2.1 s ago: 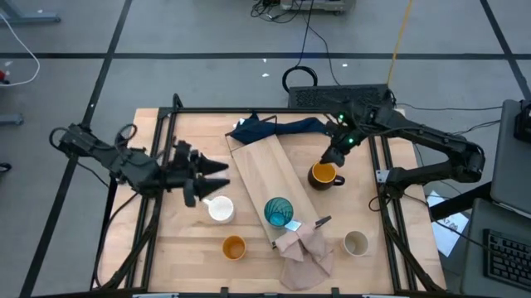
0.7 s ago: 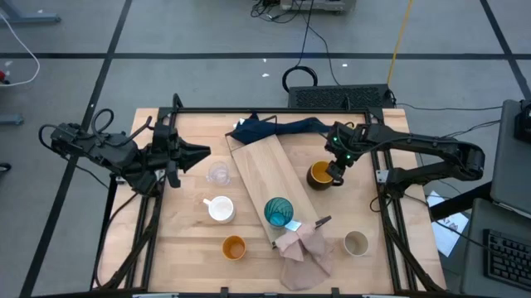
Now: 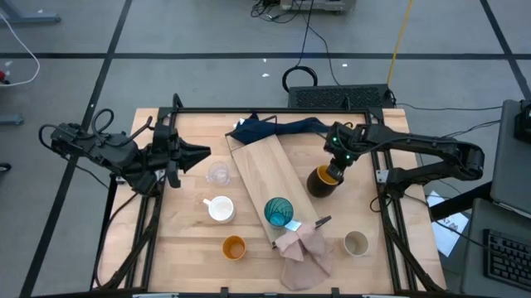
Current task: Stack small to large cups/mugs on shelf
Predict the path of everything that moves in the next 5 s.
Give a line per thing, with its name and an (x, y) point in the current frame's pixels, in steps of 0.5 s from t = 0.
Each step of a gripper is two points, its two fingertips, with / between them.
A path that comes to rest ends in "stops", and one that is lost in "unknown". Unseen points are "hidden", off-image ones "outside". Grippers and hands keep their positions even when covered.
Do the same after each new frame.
black mug with yellow interior: (323, 181) (324, 179) (322, 187) (314, 195) (311, 199) (306, 204) (304, 206) stops
robot's right gripper: (330, 169)/(330, 169) (331, 164)/(331, 164) (327, 172)/(327, 172) (319, 180)/(319, 180) (315, 183)/(315, 183) (308, 190)/(308, 190) (305, 192)/(305, 192) stops

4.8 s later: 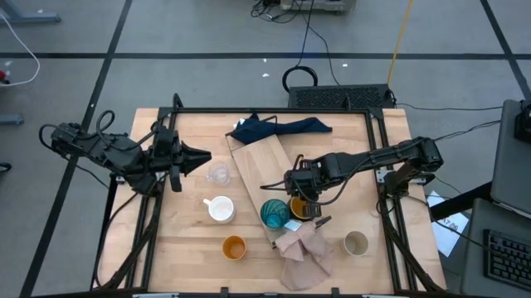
robot's left gripper: (212, 154)/(212, 157) (212, 154)/(212, 157) (212, 154)/(212, 157) (212, 154)/(212, 157) (208, 161)/(209, 165) (199, 169)/(200, 172) (192, 185)/(193, 188) (200, 201)/(201, 205) (212, 209)/(212, 213) (216, 210)/(215, 219) (220, 215)/(220, 224)
robot's right gripper: (302, 195)/(302, 193) (302, 193)/(302, 192) (302, 196)/(302, 191) (305, 187)/(305, 180) (316, 184)/(317, 178) (319, 191)/(320, 185) (330, 208)/(331, 202) (332, 213)/(334, 207) (338, 217)/(339, 211) stops

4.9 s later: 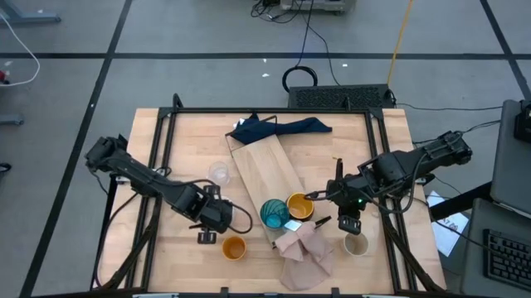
white mug: hidden hidden hidden hidden hidden (236, 201) (249, 192) (256, 201) (250, 216) (257, 218) (274, 213)
robot's left gripper: (219, 213)/(218, 222) (222, 215)/(222, 223) (218, 217)/(218, 224) (219, 218)/(219, 220) (216, 223)/(216, 223) (229, 216)/(229, 216) (239, 196)/(239, 196) (239, 214)/(239, 214) (232, 225)/(232, 226) (235, 228)/(235, 228) (260, 222)/(259, 223)
robot's right gripper: (340, 220)/(341, 214) (340, 221)/(341, 215) (342, 223)/(343, 217) (342, 223)/(343, 217) (341, 221)/(342, 215) (328, 213)/(328, 206) (337, 208)/(338, 202) (337, 228)/(336, 224) (320, 214)/(318, 214) (312, 185)/(307, 187) (311, 200)/(305, 204)

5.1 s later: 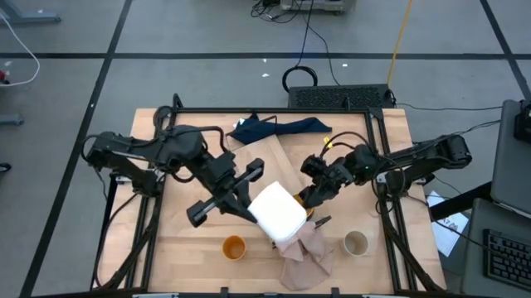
white mug: (277, 212) (291, 212) (296, 203) (302, 203) (308, 203) (315, 204) (323, 205) (326, 205) (314, 189) (307, 165) (303, 152)
robot's left gripper: (260, 221)/(259, 221) (274, 221)/(273, 222) (278, 212)/(278, 212) (288, 217)/(287, 218) (289, 211)/(288, 212) (291, 204)/(290, 205) (292, 202)/(291, 204) (292, 203)/(290, 204) (286, 201)/(284, 202) (277, 196)/(275, 197) (268, 170)/(266, 172)
robot's right gripper: (309, 203)/(304, 207) (303, 201)/(297, 205) (305, 210)/(299, 214) (305, 209)/(299, 214) (305, 209)/(300, 214) (306, 210)/(301, 214) (301, 212)/(301, 212) (302, 206)/(302, 206) (293, 187)/(293, 187) (297, 154)/(297, 154) (306, 138)/(306, 138)

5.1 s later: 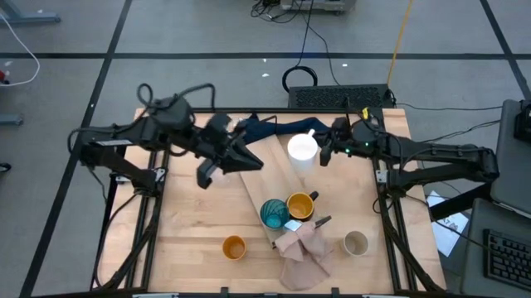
white mug: (303, 151) (297, 149) (304, 157) (302, 167) (295, 173) (293, 175) stops
robot's left gripper: (263, 165)/(262, 167) (247, 151)/(246, 153) stops
robot's right gripper: (309, 134)/(309, 134) (305, 131)/(305, 131) (313, 143)/(313, 143) (308, 152)/(308, 152) (301, 158)/(302, 158) (299, 160)/(299, 160) (298, 161)/(298, 161) (298, 162)/(298, 162) stops

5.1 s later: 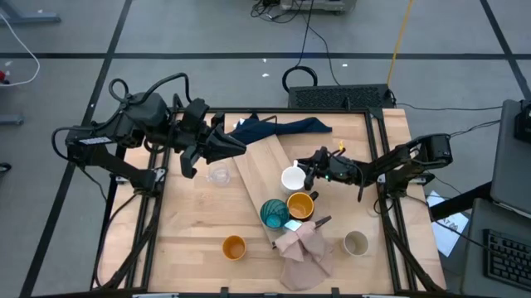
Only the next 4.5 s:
robot's left gripper: (247, 149)/(246, 151) (247, 149)/(246, 151) (247, 150)/(246, 152) (247, 152)/(246, 154) (247, 155)/(246, 156) (229, 165)/(230, 166) (212, 178)/(213, 179) (217, 206)/(217, 207) (225, 217)/(225, 218) (223, 232)/(224, 234)
robot's right gripper: (294, 164)/(296, 160) (293, 163)/(297, 158) (293, 166)/(297, 160) (294, 165)/(298, 160) (307, 165)/(310, 159) (317, 154)/(317, 150) (327, 151)/(325, 147) (325, 159)/(323, 156) (324, 163)/(322, 160) (325, 166)/(322, 164)

